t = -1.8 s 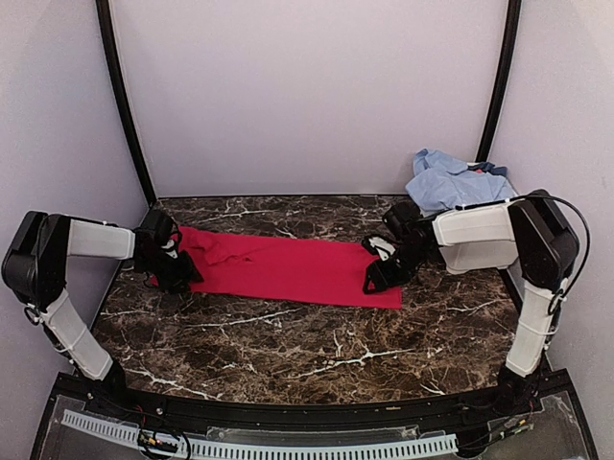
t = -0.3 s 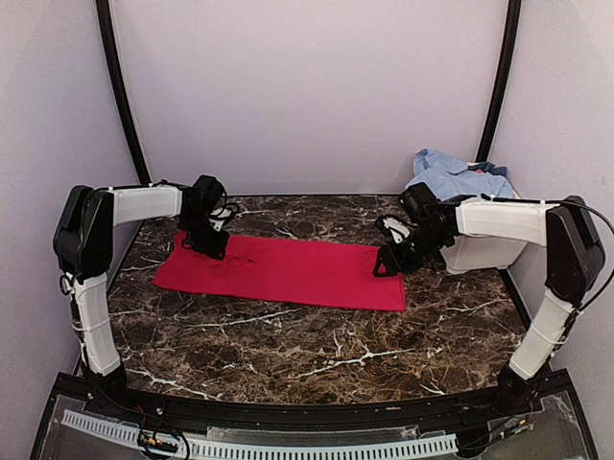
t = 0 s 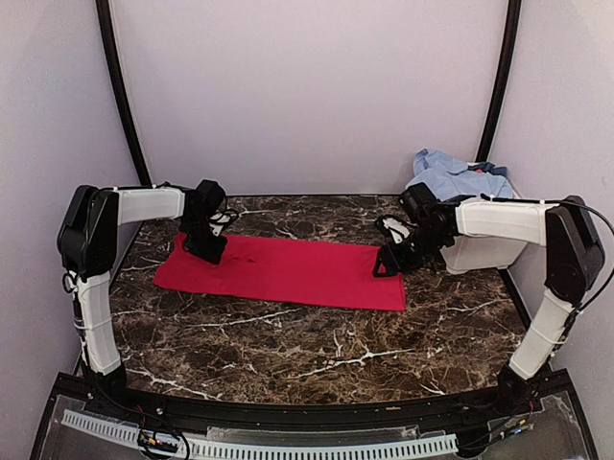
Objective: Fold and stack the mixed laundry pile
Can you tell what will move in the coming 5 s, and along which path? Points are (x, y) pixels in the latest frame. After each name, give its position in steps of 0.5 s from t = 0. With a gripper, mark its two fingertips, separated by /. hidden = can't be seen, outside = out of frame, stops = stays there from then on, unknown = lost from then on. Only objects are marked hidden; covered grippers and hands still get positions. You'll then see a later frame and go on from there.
red shirt: (282, 271) (282, 271) (282, 271) (282, 271) (282, 271) (282, 271) (282, 271) (286, 283) (289, 288) (288, 297) (288, 308)
robot's left gripper: (209, 259)/(218, 263) (211, 262)/(221, 266) (214, 264)/(219, 267) (228, 256)/(228, 256) (233, 256)/(243, 259) (216, 234)/(236, 231) (199, 240)/(220, 229) (213, 238)/(233, 229) (213, 208)/(235, 200) (214, 270)/(236, 263) (252, 246)/(270, 244)
robot's right gripper: (374, 274)/(391, 271) (373, 275)/(390, 270) (373, 275)/(390, 271) (374, 276)/(391, 272) (374, 276)/(391, 272) (369, 265)/(386, 261) (354, 270)/(369, 265) (359, 294)/(373, 289) (345, 293)/(360, 287) (348, 304)/(361, 298) (317, 348)/(329, 342)

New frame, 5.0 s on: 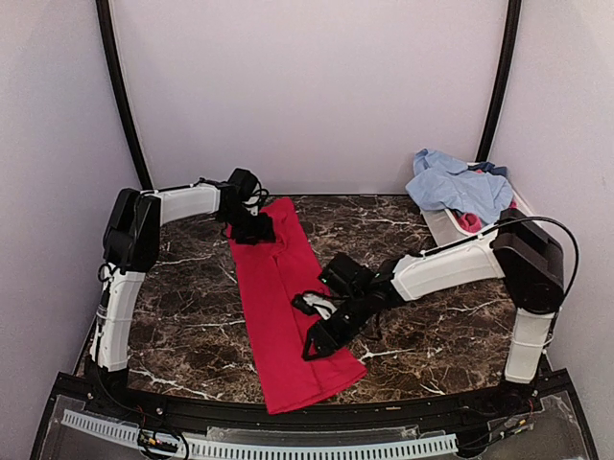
red shirt: (288, 309) (269, 310) (269, 310) (269, 309) (270, 304) (272, 299) (272, 296) (272, 296) (281, 303) stops
robot's left gripper: (257, 244)/(275, 242) (264, 228)/(284, 226) (236, 245)/(256, 242) (244, 273)/(259, 269) (263, 262)/(275, 257) (254, 258)/(272, 251) (207, 299)/(225, 295) (209, 328)/(226, 325) (210, 337)/(227, 333) (212, 373)/(226, 371) (218, 398)/(231, 397)
robot's right gripper: (304, 359)/(316, 352) (281, 336)/(296, 329) (281, 260)/(295, 257) (299, 263)/(312, 262) (306, 246)/(319, 247) (325, 236)/(339, 238) (295, 318)/(308, 311) (275, 354)/(286, 347) (295, 368)/(305, 361) (312, 377)/(325, 369) (326, 402)/(340, 397)

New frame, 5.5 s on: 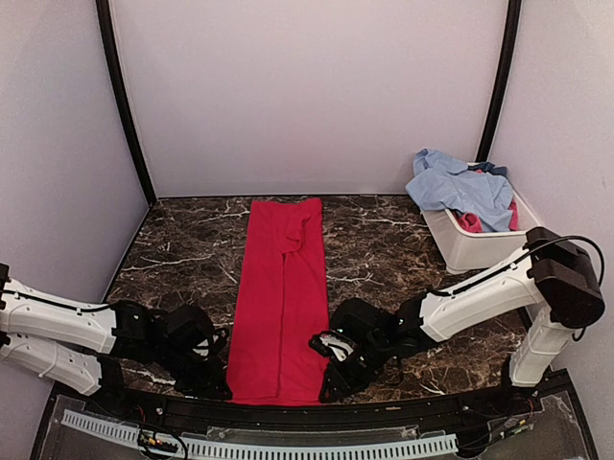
red shirt: (281, 304) (281, 304) (282, 278) (284, 263) (283, 259) (282, 257) (283, 257) (283, 257) (283, 257) (283, 257) (285, 263)
robot's left gripper: (228, 398)/(231, 397) (230, 382)/(231, 382) (238, 321)/(239, 321) (250, 265)/(250, 265) (247, 259)/(248, 259) (244, 253)/(248, 251) (217, 249)/(236, 239) (225, 301)/(240, 294) (230, 310)/(239, 305) (238, 310)/(240, 309) (238, 313)/(239, 313)
robot's right gripper: (320, 401)/(328, 398) (324, 391)/(325, 390) (323, 325)/(324, 325) (325, 268)/(326, 268) (321, 256)/(321, 256) (318, 251)/(320, 251) (327, 241)/(344, 242) (326, 296)/(339, 296) (323, 307)/(331, 308) (324, 308)/(329, 308) (332, 315)/(332, 315)

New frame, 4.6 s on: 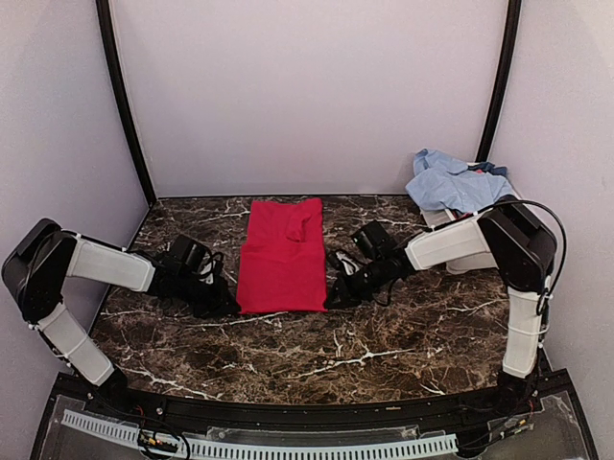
red shirt: (283, 257) (286, 265) (286, 262) (287, 259) (290, 253) (290, 256) (286, 285) (282, 302) stops
robot's left gripper: (239, 310)/(240, 309) (238, 319)/(239, 319) (228, 320)/(228, 320) (235, 260)/(235, 260) (248, 225)/(248, 225) (255, 245)/(255, 245) (256, 280)/(256, 280) (239, 275)/(240, 274) (233, 236)/(254, 238) (268, 258)/(273, 271) (281, 264)/(282, 277)
robot's right gripper: (325, 306)/(326, 306) (331, 320)/(332, 320) (337, 324)/(338, 324) (333, 265)/(333, 266) (332, 218)/(332, 218) (326, 241)/(326, 241) (332, 298)/(333, 298) (333, 290)/(345, 291) (314, 236)/(324, 236) (298, 252)/(304, 253) (286, 258)/(287, 258)

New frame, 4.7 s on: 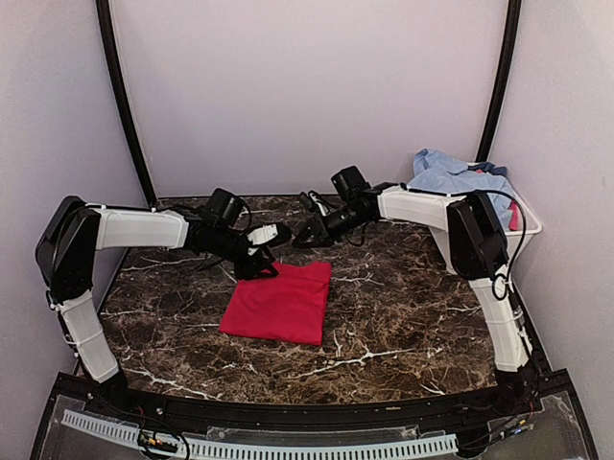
red shirt: (279, 300) (279, 300) (279, 300) (282, 296) (282, 296) (284, 299) (289, 322) (293, 335) (296, 329) stops
robot's left gripper: (274, 262)/(276, 274) (282, 270)/(283, 282) (285, 277)/(285, 280) (289, 263)/(289, 264) (289, 263)/(289, 263) (294, 274)/(294, 275) (300, 310)/(300, 310) (301, 315)/(301, 315) (303, 284)/(303, 284) (310, 284)/(310, 284) (315, 270)/(313, 294)
robot's right gripper: (294, 246)/(299, 247) (284, 265)/(285, 266) (285, 272)/(285, 272) (286, 273)/(286, 273) (289, 269)/(292, 270) (297, 247)/(300, 248) (306, 259)/(309, 259) (301, 284)/(303, 284) (302, 306)/(304, 306) (302, 303)/(305, 304) (323, 272)/(334, 273)

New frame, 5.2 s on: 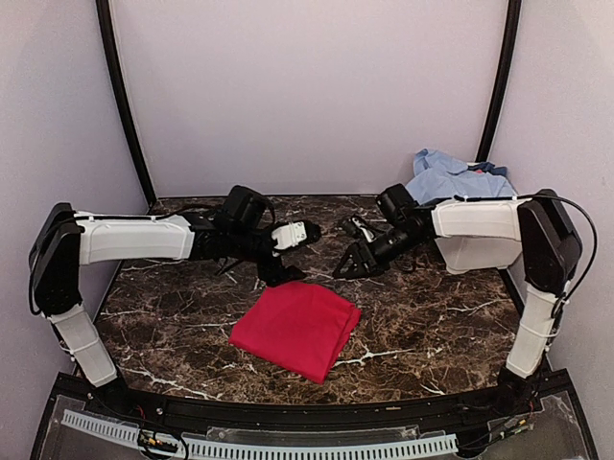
red shirt: (296, 328) (296, 328) (300, 328) (303, 329) (303, 322) (298, 308) (296, 303) stops
robot's left gripper: (298, 247)/(304, 277) (271, 247)/(287, 262) (256, 242)/(274, 250) (264, 257)/(280, 262) (281, 306)/(294, 308) (267, 286)/(283, 285) (243, 232)/(276, 237) (255, 247)/(289, 260) (314, 283)/(343, 303) (315, 287)/(347, 301) (309, 288)/(340, 299)
robot's right gripper: (334, 276)/(345, 278) (338, 303)/(347, 304) (344, 292)/(345, 292) (357, 324)/(358, 324) (355, 315)/(357, 315) (339, 283)/(355, 281) (349, 282)/(365, 285) (343, 283)/(350, 286) (340, 267)/(341, 268) (338, 271)/(339, 272) (337, 272)/(338, 273)

